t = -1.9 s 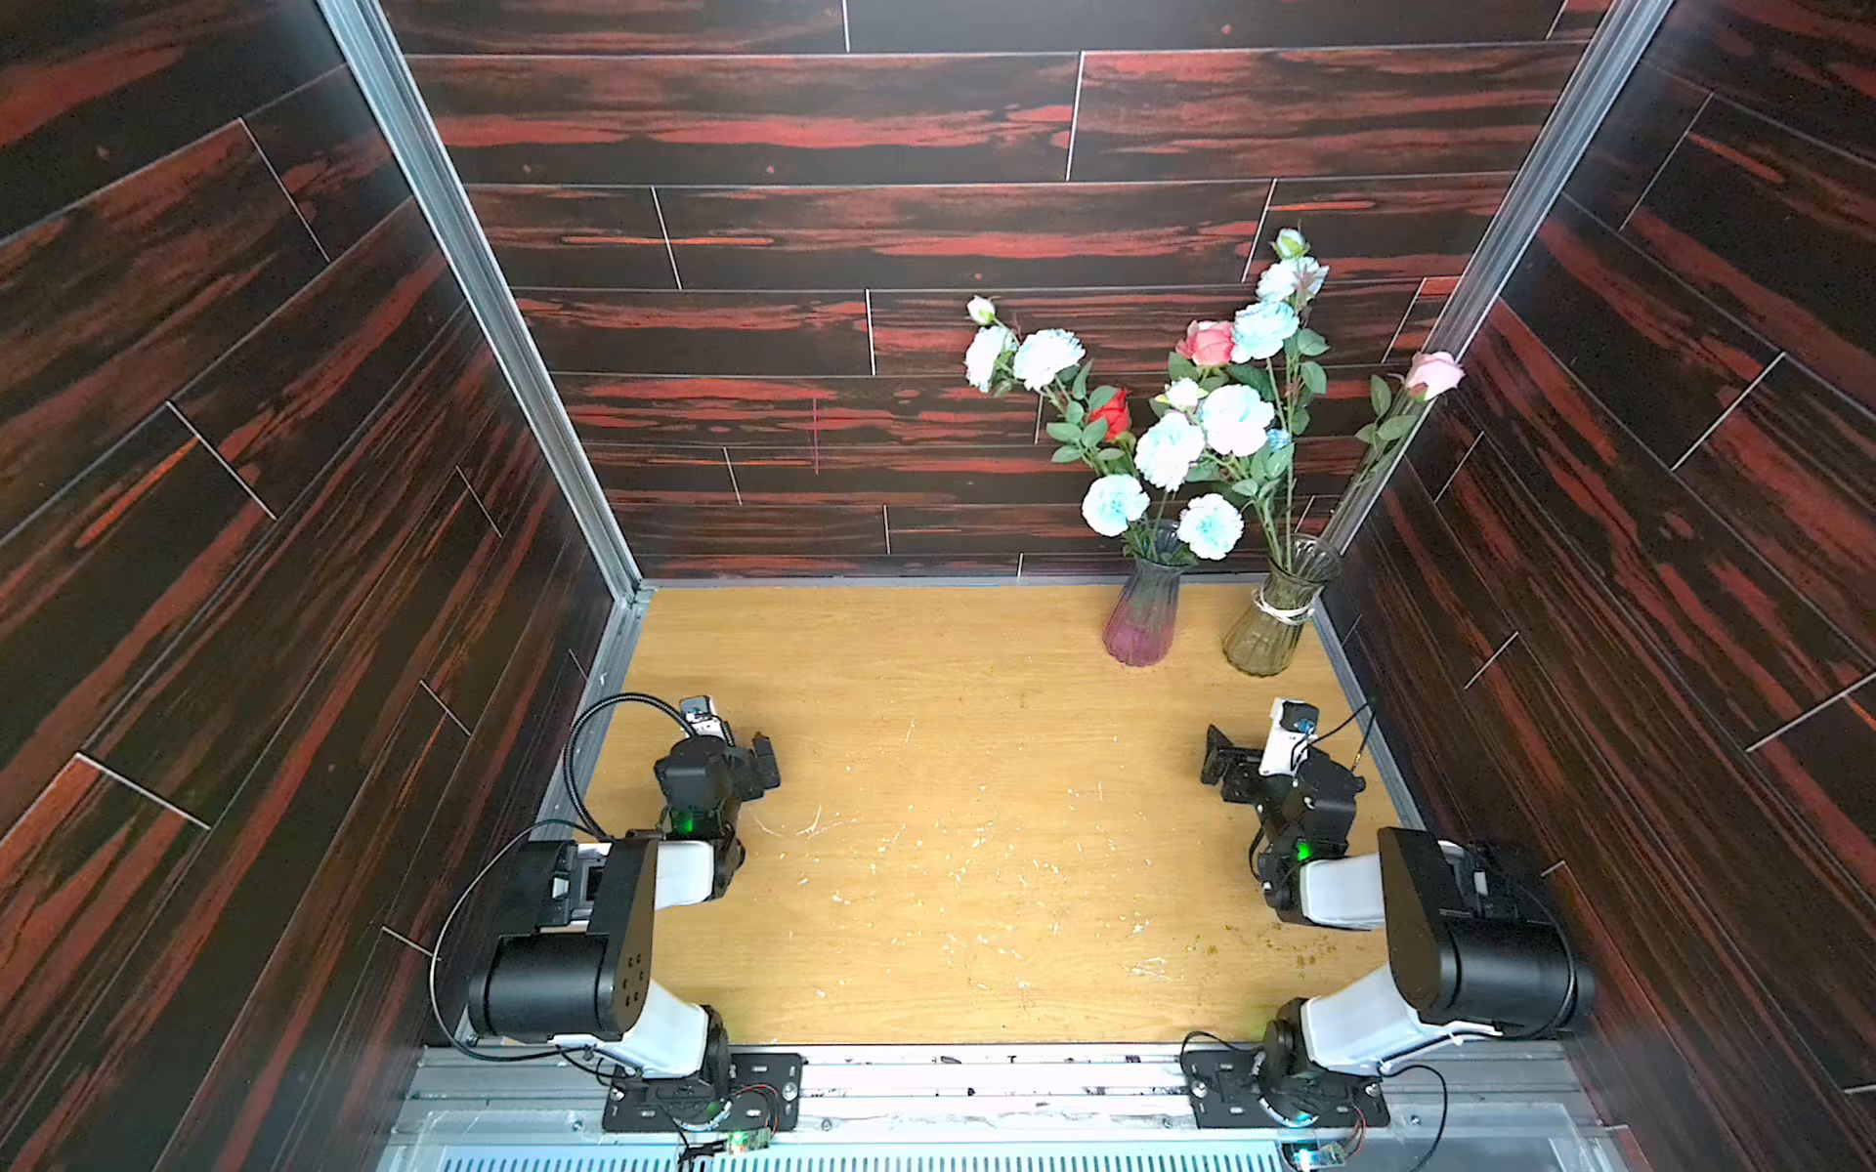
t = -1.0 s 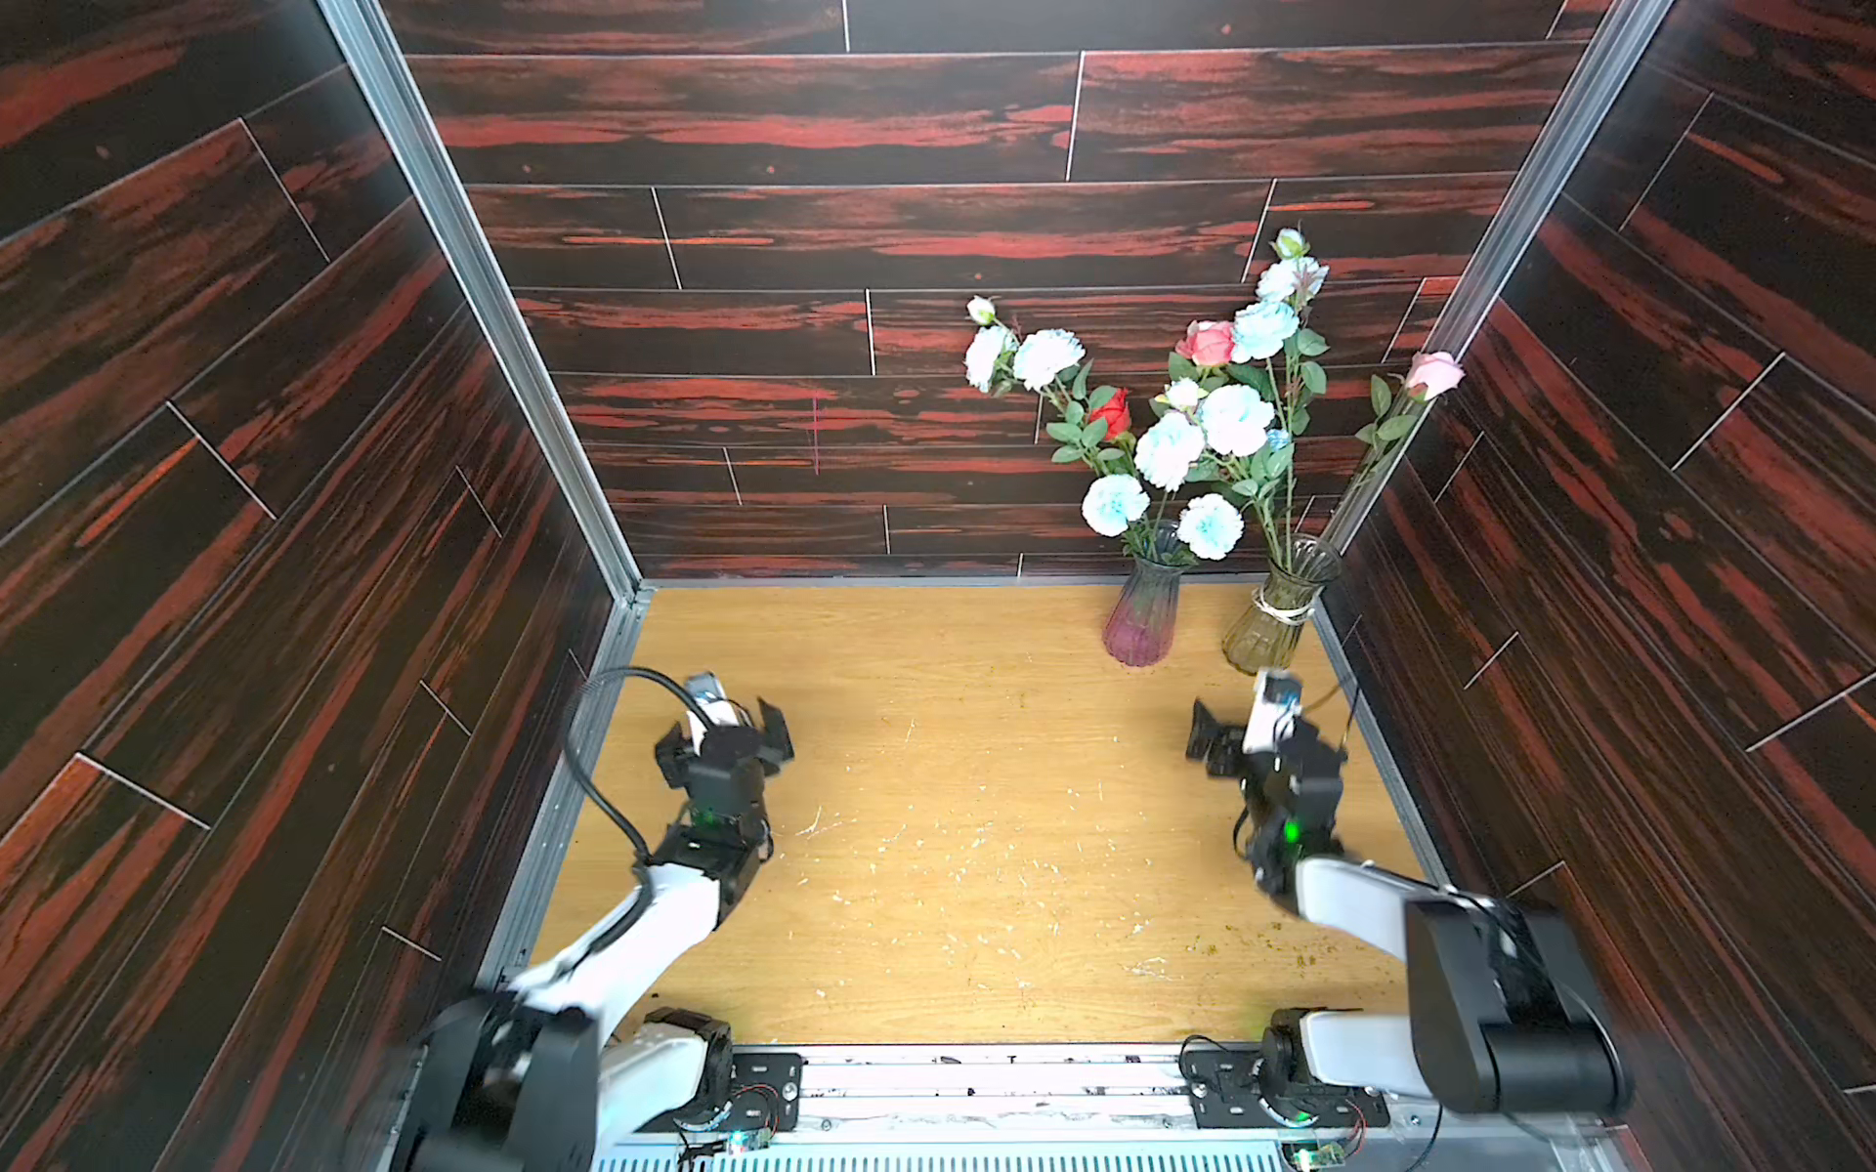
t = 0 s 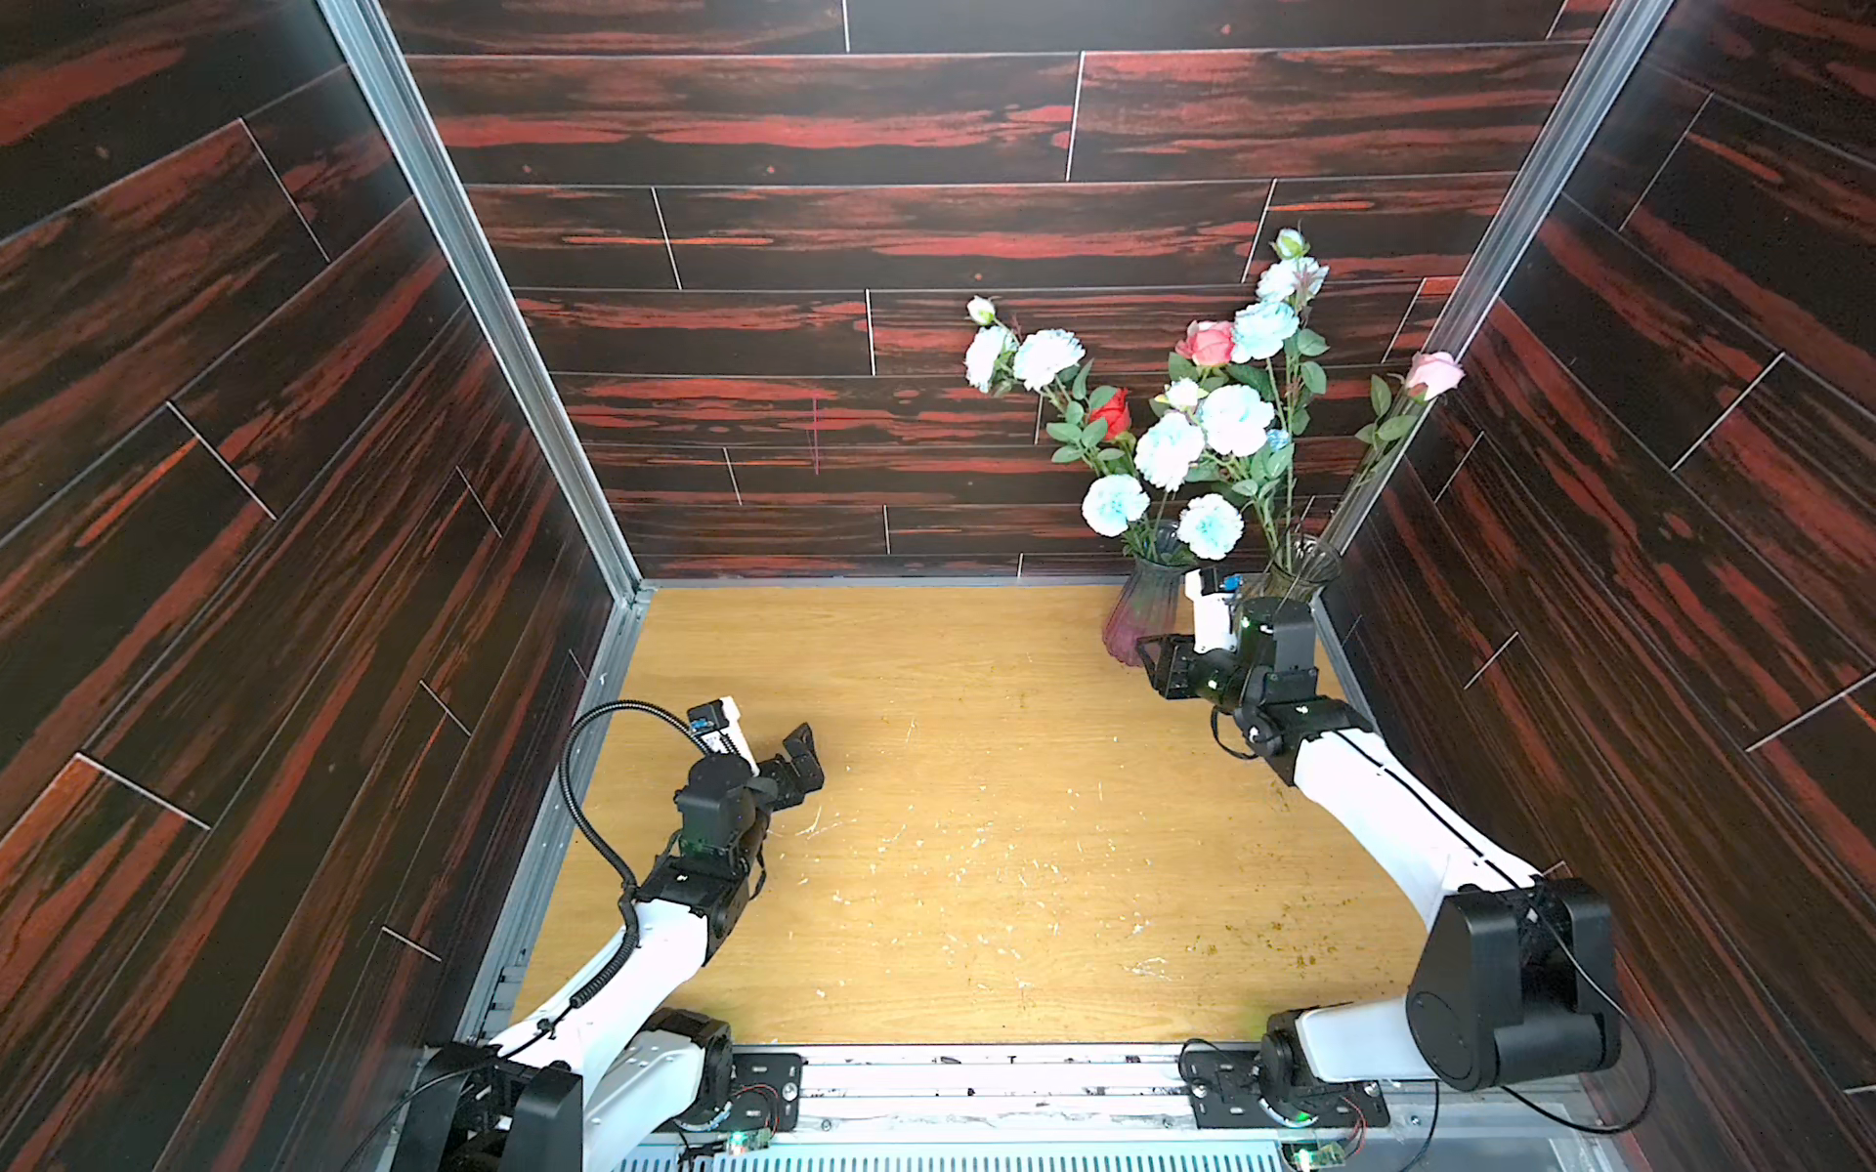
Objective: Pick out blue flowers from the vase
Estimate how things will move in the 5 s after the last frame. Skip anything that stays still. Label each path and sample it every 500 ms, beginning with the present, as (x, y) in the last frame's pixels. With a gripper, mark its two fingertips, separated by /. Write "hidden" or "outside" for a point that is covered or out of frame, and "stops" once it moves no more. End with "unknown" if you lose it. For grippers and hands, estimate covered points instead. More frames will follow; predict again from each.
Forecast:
purple glass vase: (1143, 612) (1143, 612) (1143, 612) (1143, 612) (1143, 612) (1155, 615) (1148, 625) (1097, 674) (1035, 744) (988, 806) (970, 835)
light blue carnation: (1126, 542) (1126, 542) (1126, 542) (1123, 542) (1123, 542) (1132, 535) (1123, 540) (1061, 596) (988, 684) (931, 762) (912, 803)
robot's right gripper: (1137, 642)/(1164, 641) (1126, 573)/(1149, 569) (1128, 541)/(1151, 536) (1138, 564)/(1169, 558) (1138, 563)/(1171, 556) (1146, 564)/(1160, 560) (1142, 568)/(1148, 565) (1092, 620)/(1097, 616) (1011, 712)/(1016, 707) (963, 788)/(968, 783) (949, 824)/(954, 818)

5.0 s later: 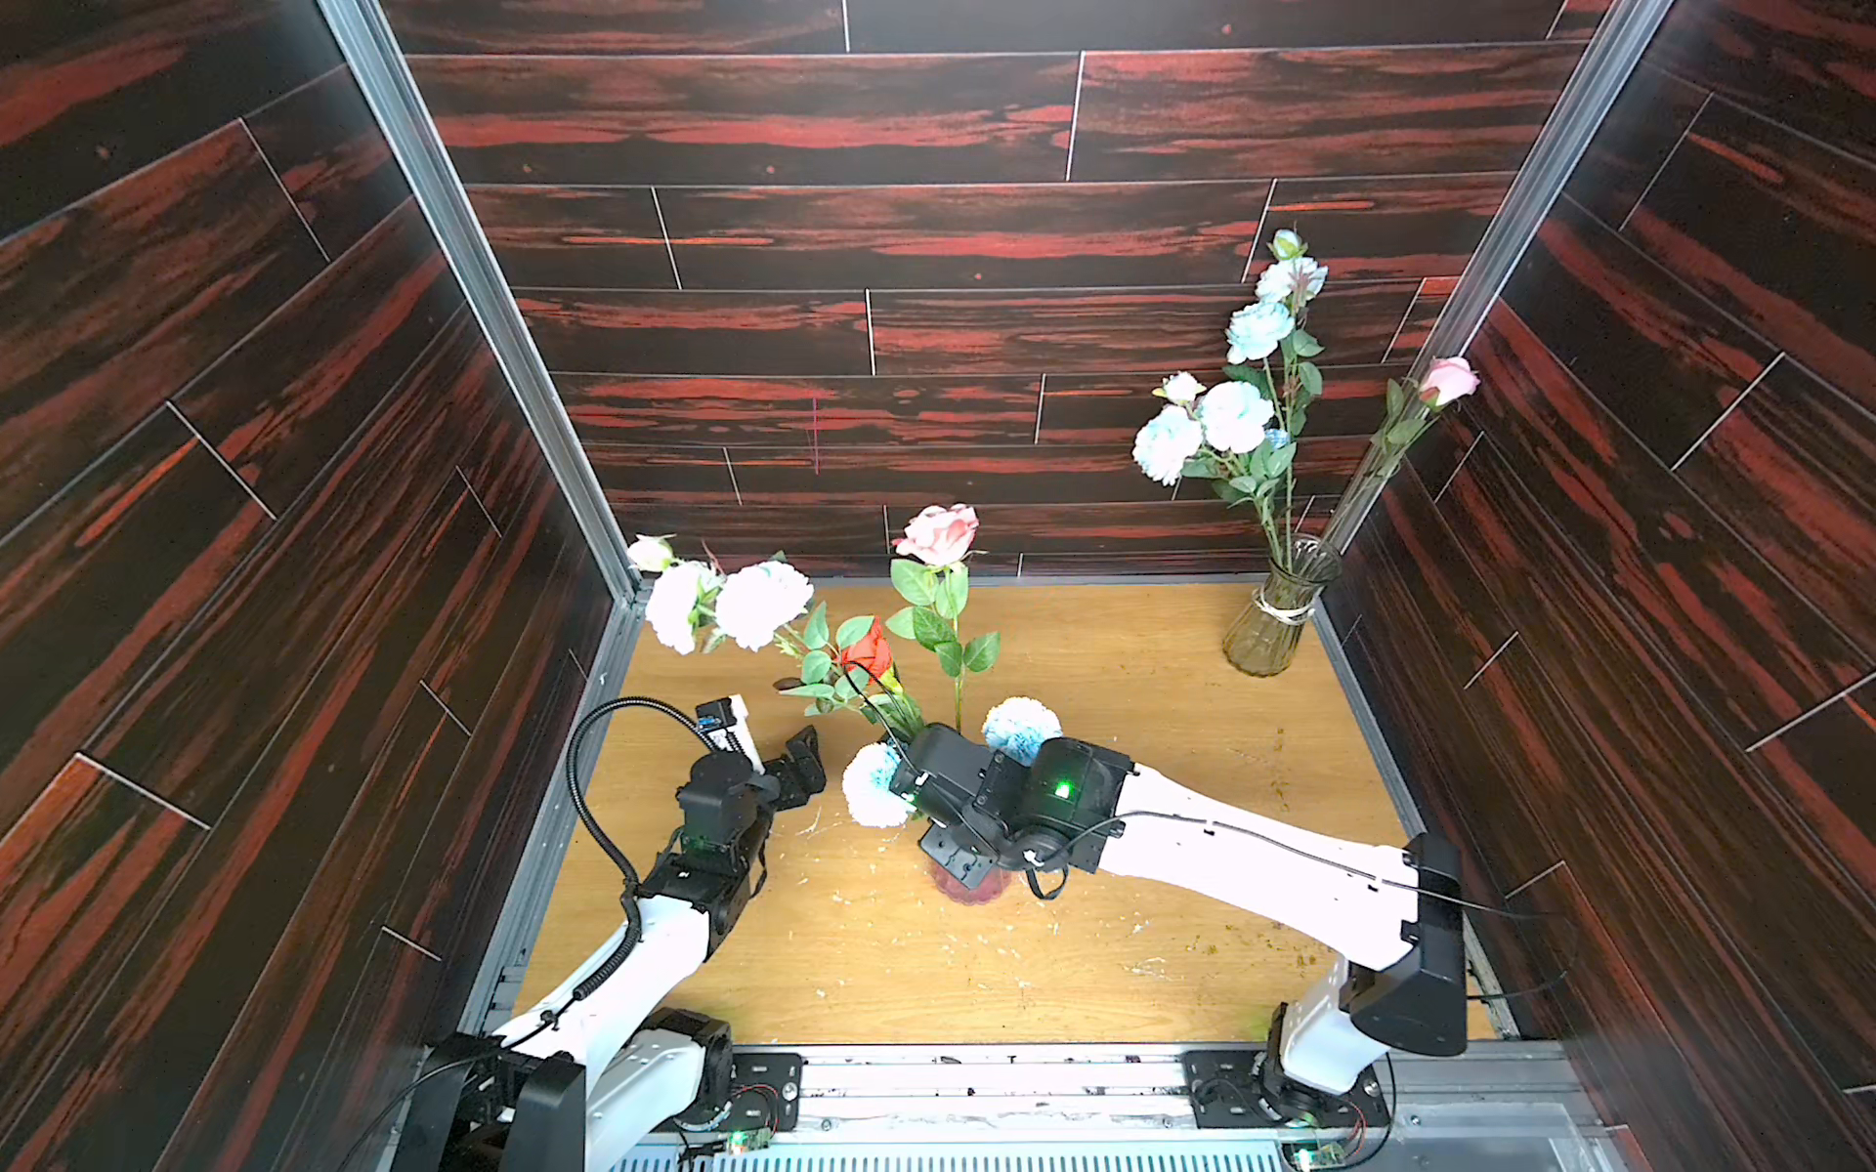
light blue carnation: (912, 803) (923, 820) (926, 820) (926, 820) (926, 820) (926, 820) (929, 810) (932, 798) (935, 788) (935, 788) (940, 767)
robot's left gripper: (753, 746)/(812, 731) (753, 746)/(812, 731) (755, 742)/(814, 728) (786, 760)/(839, 757) (820, 795)/(864, 804) (873, 801)/(915, 823) (888, 801)/(931, 826) (893, 797)/(938, 820) (895, 778)/(942, 800) stops
robot's right gripper: (949, 824)/(954, 818) (940, 838)/(967, 806) (978, 828)/(993, 809) (949, 870)/(968, 838) (957, 874)/(978, 836) (953, 849)/(974, 817) (932, 799)/(952, 774) (955, 750)/(974, 733) (975, 796)/(988, 783) (958, 807)/(969, 793) (941, 801)/(947, 792)

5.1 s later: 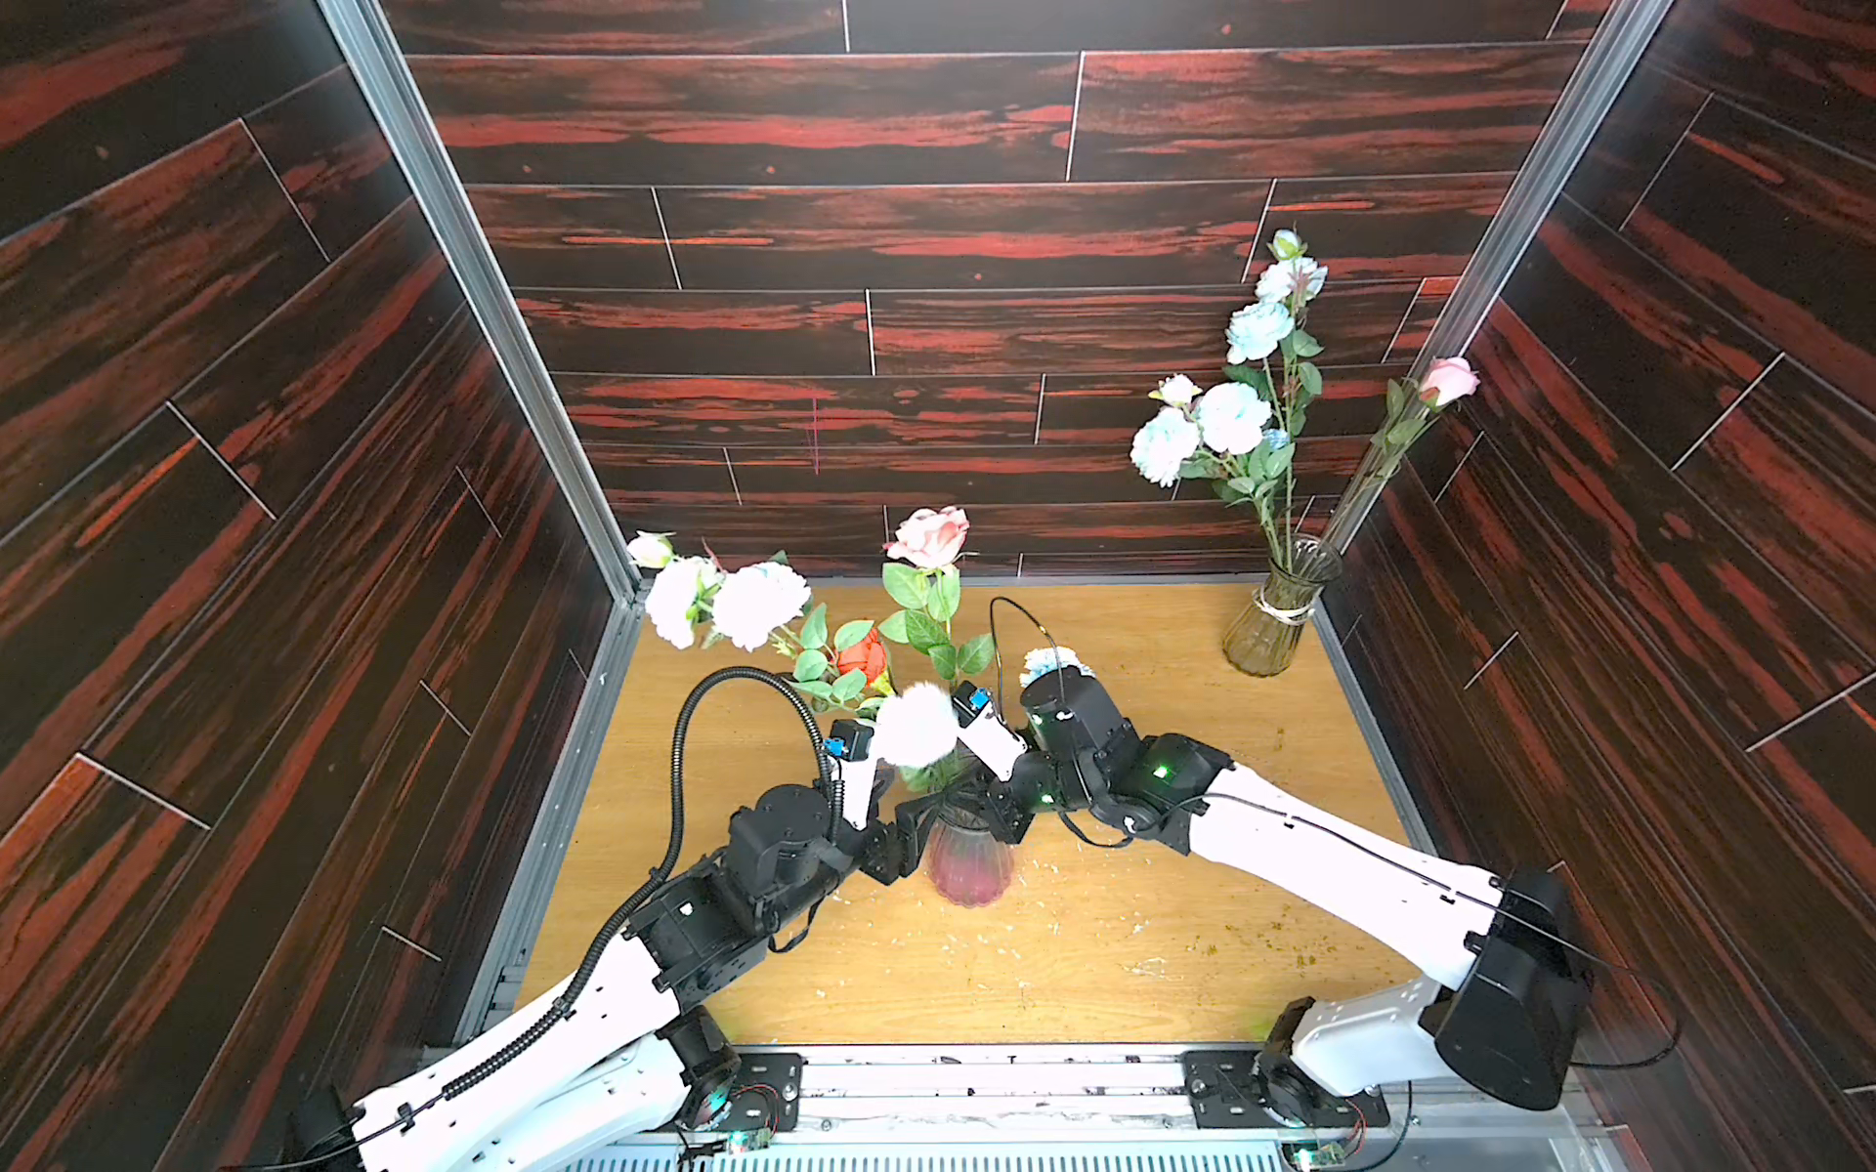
light blue carnation: (941, 762) (952, 717) (981, 663) (1034, 593) (1150, 508) (1257, 460) (1253, 534) (1185, 665) (1170, 702) (1184, 712) (1182, 715)
robot's left gripper: (896, 776)/(943, 799) (890, 773)/(938, 796) (866, 782)/(918, 803) (811, 806)/(867, 813) stops
robot's right gripper: (942, 796)/(946, 792) (948, 779)/(949, 778) (957, 708)/(958, 707) (989, 651)/(990, 650) (1084, 561)/(1085, 560) (1185, 530)/(1186, 529) (1225, 586)/(1226, 586) (1177, 685)/(1178, 685) (1163, 701)/(1165, 702) (1186, 720)/(1187, 720) (1182, 728)/(1183, 729)

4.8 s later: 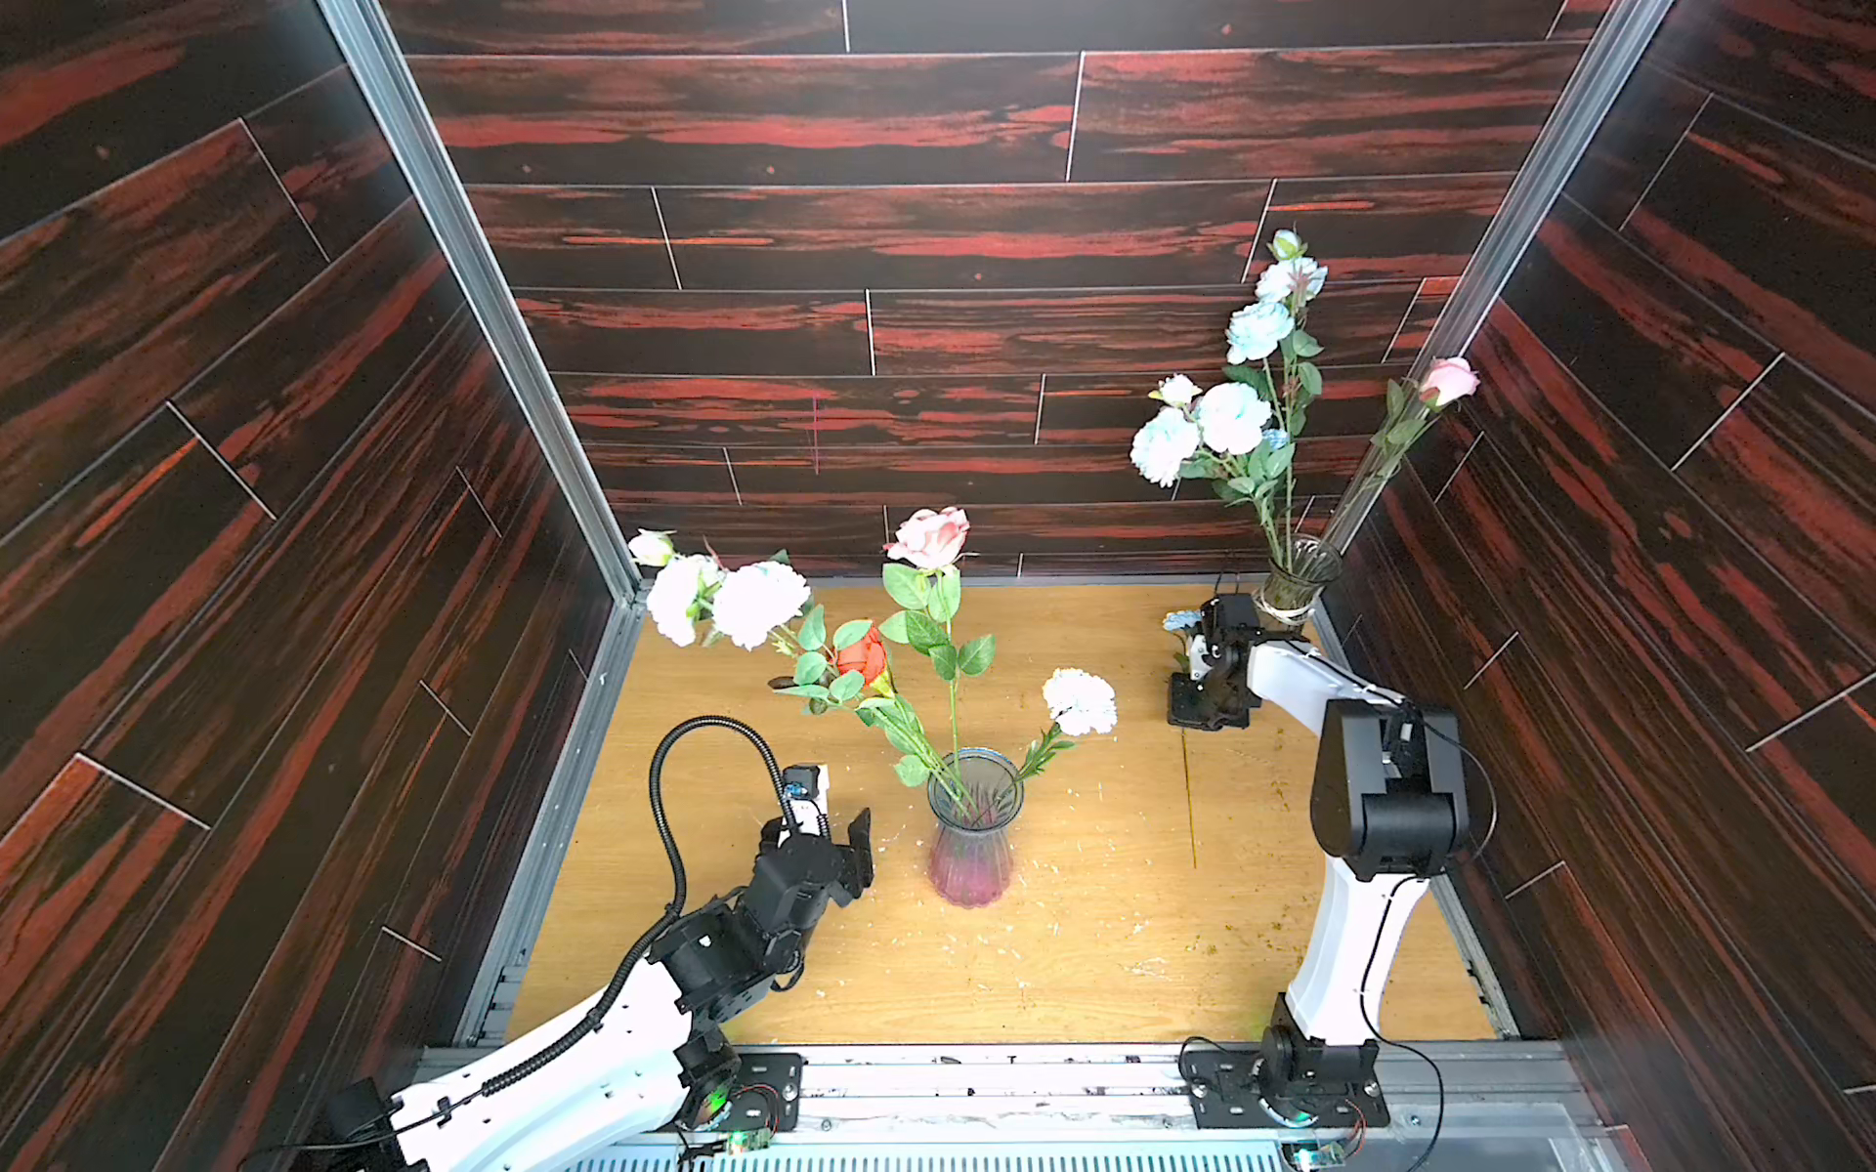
purple glass vase: (973, 829) (973, 829) (973, 829) (973, 829) (973, 829) (956, 832) (950, 820) (1016, 824) (1055, 826) stops
robot's left gripper: (813, 810)/(868, 815) (813, 810)/(867, 814) (814, 812)/(868, 816) (821, 815)/(872, 826) (880, 799)/(924, 823) (908, 785)/(953, 814) (922, 770)/(974, 800) (910, 789)/(959, 813) (775, 774)/(832, 775) (782, 796)/(837, 795) (766, 802)/(821, 801)
robot's right gripper: (1185, 720)/(1187, 721) (1181, 729)/(1183, 729) (1180, 713)/(1201, 716) (1099, 728)/(1119, 725) (1059, 772)/(1075, 766) (992, 785)/(1006, 776) (980, 768)/(995, 759) (992, 799)/(1013, 788) (979, 780)/(1017, 754) (986, 864)/(1029, 813) (989, 853)/(1029, 795)

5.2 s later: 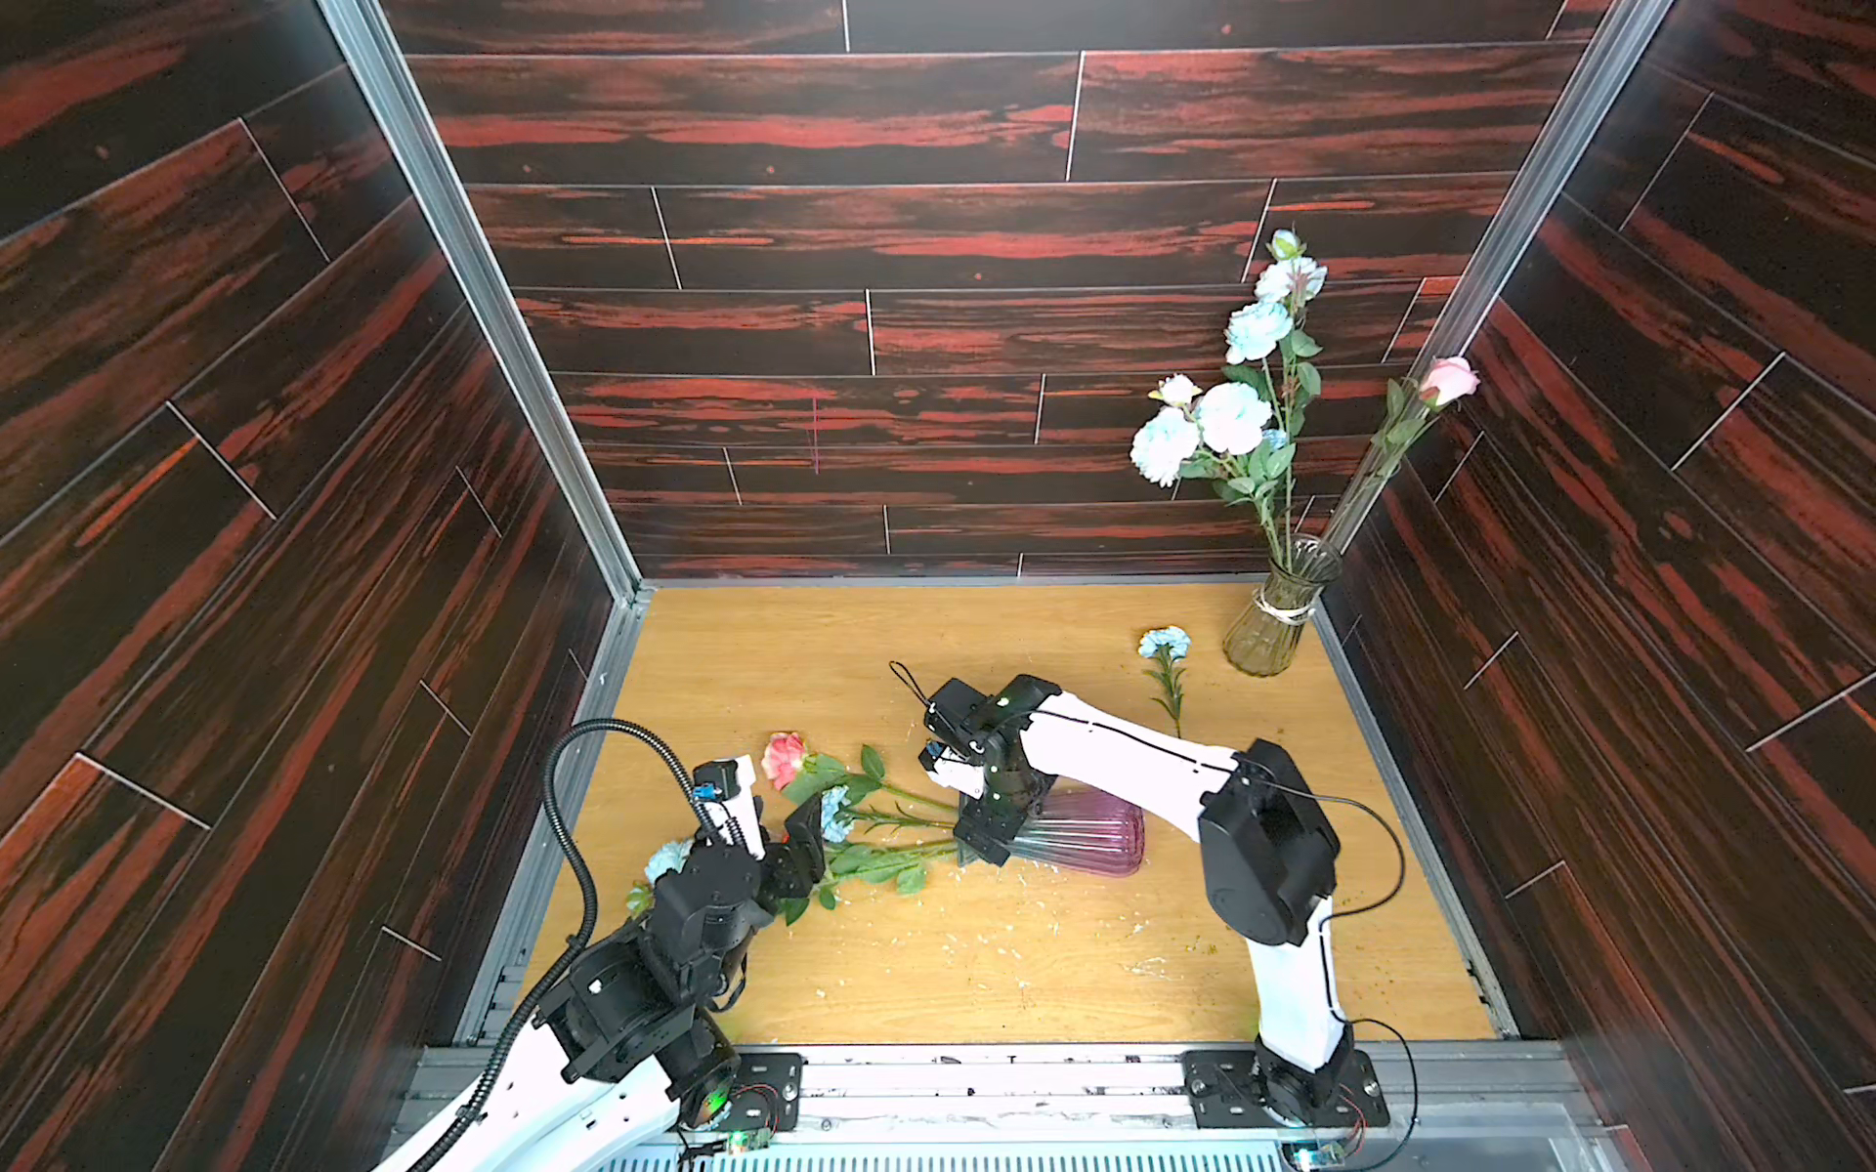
purple glass vase: (1055, 832) (1046, 870) (1058, 897) (1059, 894) (1035, 864) (1021, 834) (1008, 800) (1008, 756) (994, 750) (984, 749) (975, 747)
robot's left gripper: (764, 802)/(819, 800) (765, 802)/(820, 800) (779, 801)/(834, 801) (789, 797)/(841, 798) (795, 795)/(847, 796) (806, 788)/(857, 788) (864, 744)/(921, 744) (920, 691)/(974, 697) (934, 683)/(982, 688) (909, 700)/(946, 701) (933, 704)/(941, 704)
robot's right gripper: (988, 859)/(1026, 800) (971, 876)/(1000, 836) (978, 876)/(1009, 844) (981, 857)/(1015, 828) (961, 805)/(997, 777) (964, 791)/(1003, 762) (964, 768)/(1008, 737) (965, 729)/(1014, 701) (950, 724)/(999, 699) (938, 721)/(986, 695) (933, 730)/(980, 703)

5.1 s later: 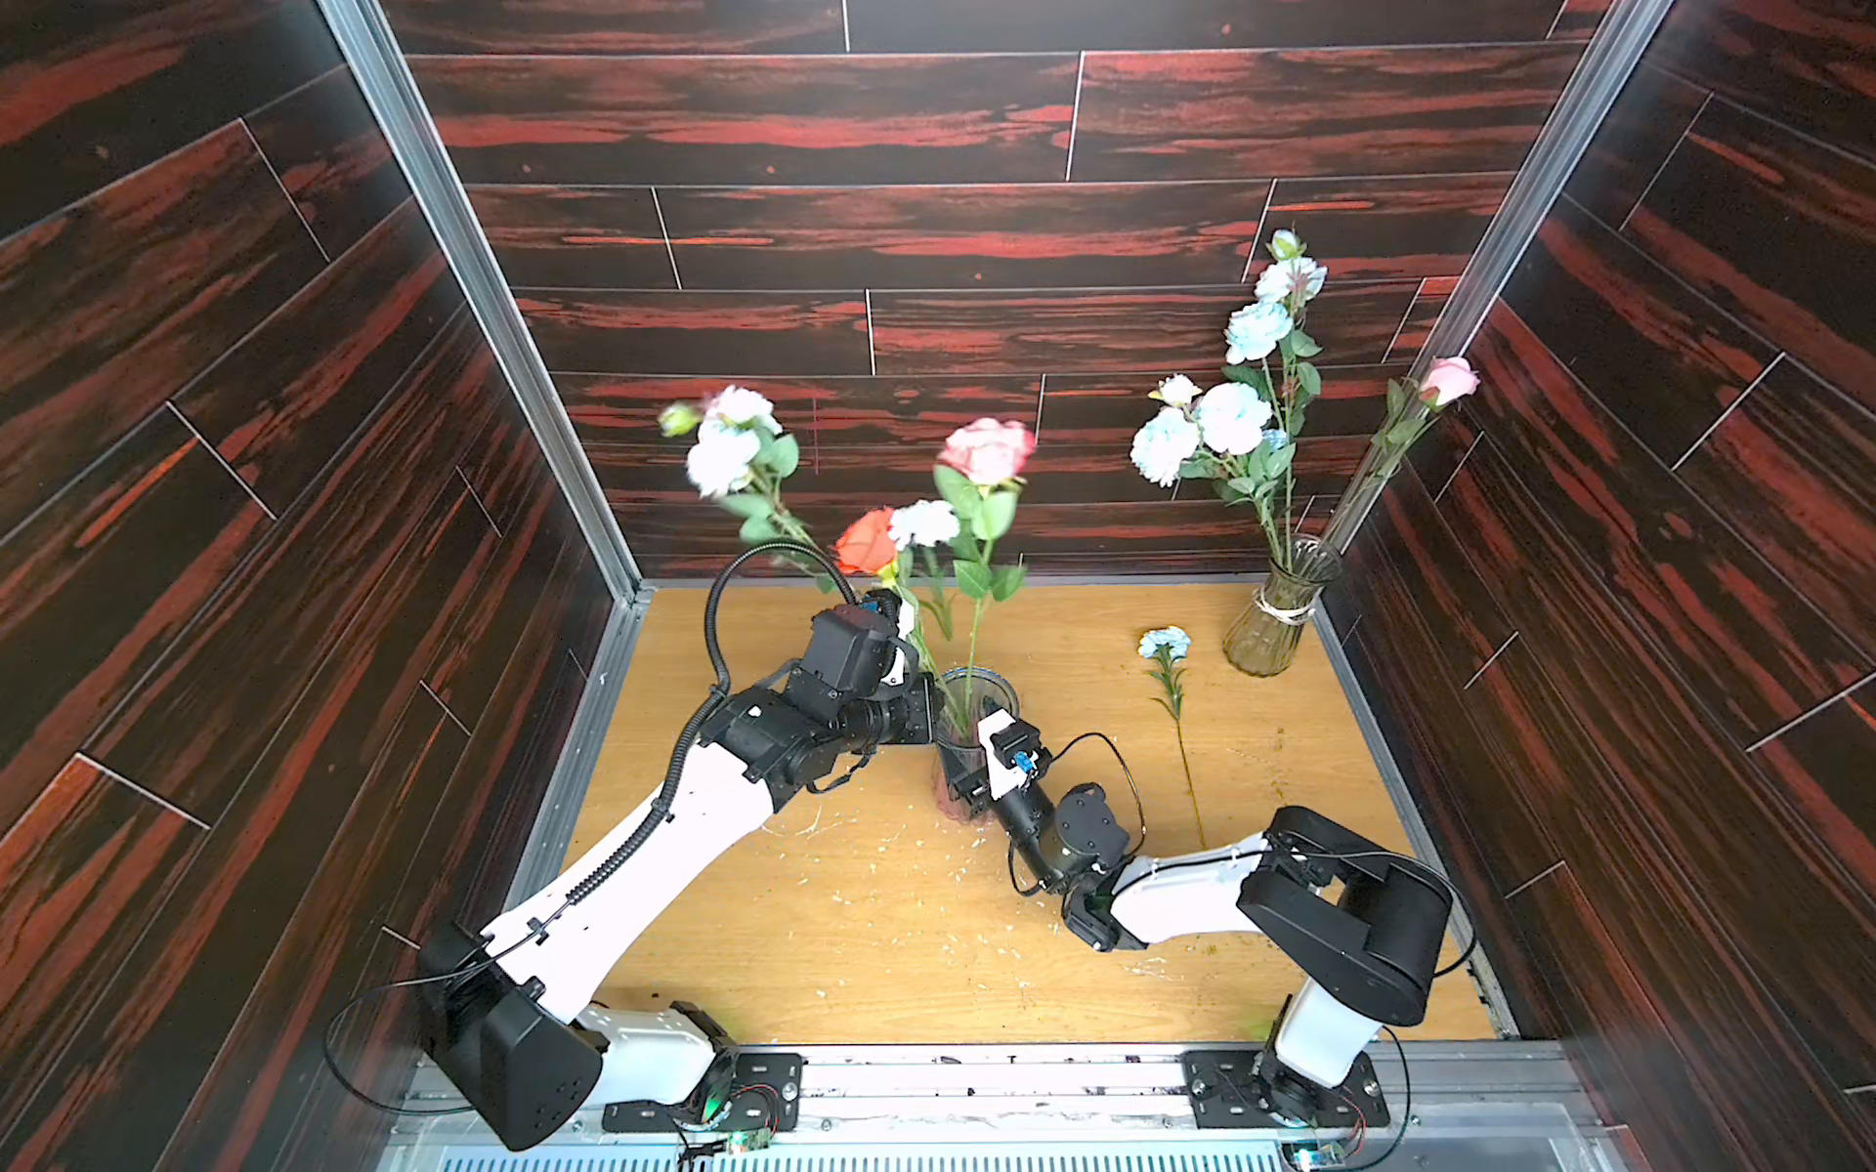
robot's left gripper: (935, 703)/(944, 702) (930, 714)/(939, 714) (920, 724)/(929, 724) (903, 727)/(928, 727) (870, 729)/(916, 734) (851, 711)/(889, 714) (826, 772)/(865, 772) (818, 743)/(856, 735) (846, 708)/(884, 703) (860, 703)/(897, 700) (865, 709)/(901, 707)
robot's right gripper: (934, 728)/(982, 701) (932, 742)/(983, 712) (941, 768)/(1002, 725) (966, 740)/(998, 717) (952, 742)/(968, 732) (958, 704)/(960, 703) (941, 725)/(945, 722) (941, 704)/(951, 697) (936, 703)/(949, 694) (930, 706)/(938, 700) (933, 704)/(934, 704)

